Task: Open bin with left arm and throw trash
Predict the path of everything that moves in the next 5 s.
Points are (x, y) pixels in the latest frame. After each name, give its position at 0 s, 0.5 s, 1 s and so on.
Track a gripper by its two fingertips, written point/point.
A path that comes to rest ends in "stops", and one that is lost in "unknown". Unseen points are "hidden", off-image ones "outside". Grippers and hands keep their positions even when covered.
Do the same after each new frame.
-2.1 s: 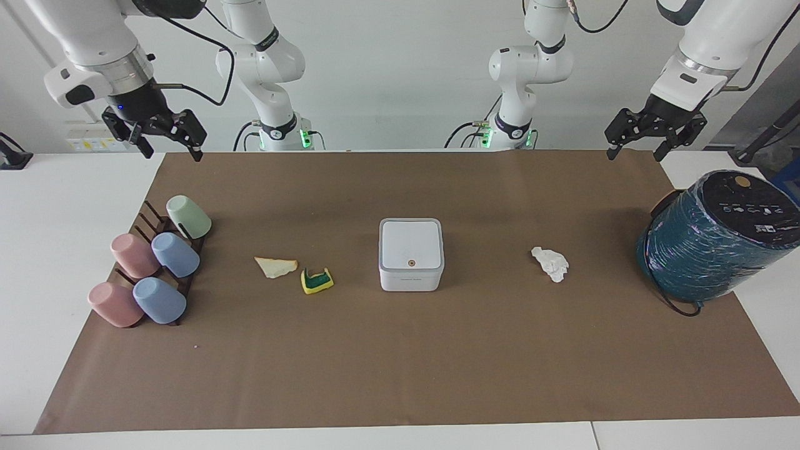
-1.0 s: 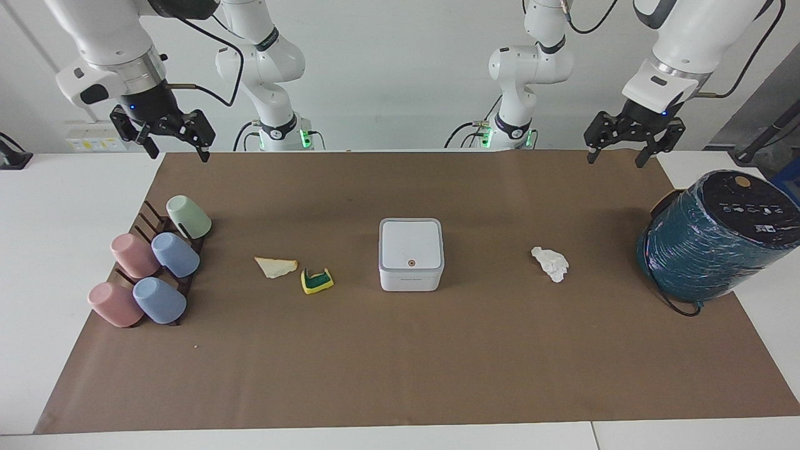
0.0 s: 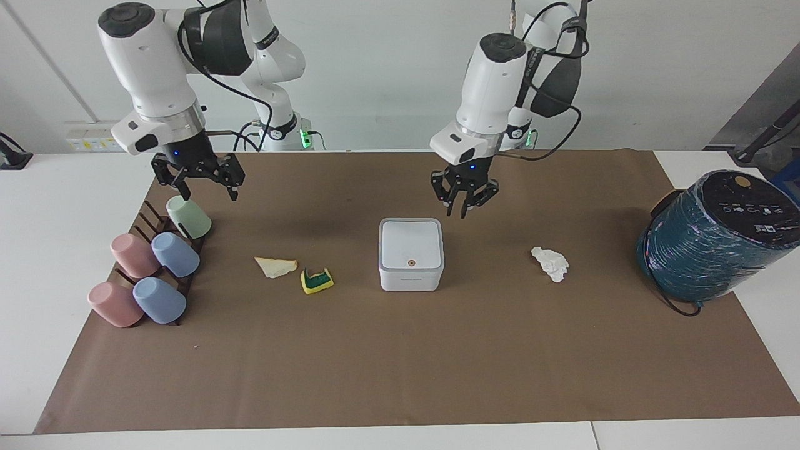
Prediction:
beige triangular scrap: (275, 266) (275, 266) (275, 266) (275, 266) (277, 266) (282, 262) (302, 244) (358, 236) (395, 236) (408, 238) (413, 239)
robot's left gripper: (447, 215)/(461, 217) (423, 241)/(423, 241) (409, 263)/(409, 263) (409, 263)/(409, 264) (426, 237)/(427, 237) (466, 212)/(466, 212) (513, 238)/(521, 239) (522, 251)/(561, 254) (541, 258)/(578, 260) (530, 261)/(562, 264) (544, 265)/(548, 266)
robot's right gripper: (191, 199)/(234, 199) (222, 245)/(259, 229) (241, 278)/(270, 256) (247, 269)/(274, 247) (256, 267)/(275, 252) (270, 261)/(273, 259) (277, 233)/(279, 232) (338, 226)/(340, 224) (379, 228)/(381, 226) (391, 232)/(393, 230) (395, 231)/(398, 228)

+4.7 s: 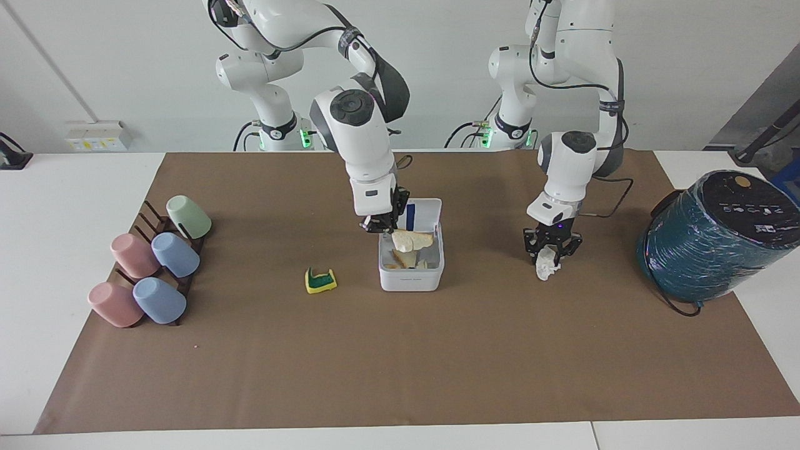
beige triangular scrap: (411, 240) (415, 239) (409, 252) stops
yellow and green sponge: (320, 281) (320, 281) (320, 281) (320, 281) (320, 281) (320, 281) (319, 282) (318, 282) (317, 278) (346, 249) (398, 245)
crumpled white tissue: (546, 262) (545, 266) (546, 255) (510, 243) (457, 237) (420, 249) (407, 253) stops
robot's left gripper: (535, 264)/(555, 266) (545, 265)/(548, 266) (550, 253)/(553, 253) (523, 238)/(526, 238) (458, 233)/(461, 234) (416, 227)/(430, 231) (412, 214)/(448, 224) (474, 197)/(512, 202) (550, 188)/(591, 192) (605, 167)/(650, 167) (609, 165)/(654, 165)
robot's right gripper: (391, 233)/(393, 231) (395, 232)/(401, 227) (391, 236)/(404, 224) (360, 254)/(382, 234) (303, 276)/(338, 252) (296, 285)/(329, 269) (299, 287)/(331, 271) (308, 293)/(326, 283) (313, 282)/(316, 280) (347, 253)/(349, 252) (403, 246)/(405, 246)

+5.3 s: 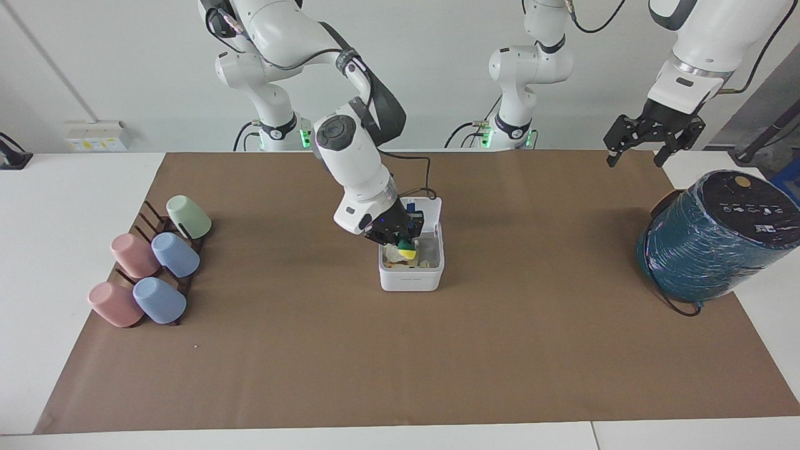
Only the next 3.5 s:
robot's right gripper: (402, 249)/(412, 247) (387, 249)/(423, 241) (375, 249)/(413, 240) (270, 245)/(313, 244) (186, 206)/(230, 212) (149, 155)/(196, 158) (158, 153)/(205, 156) (156, 152)/(202, 155)

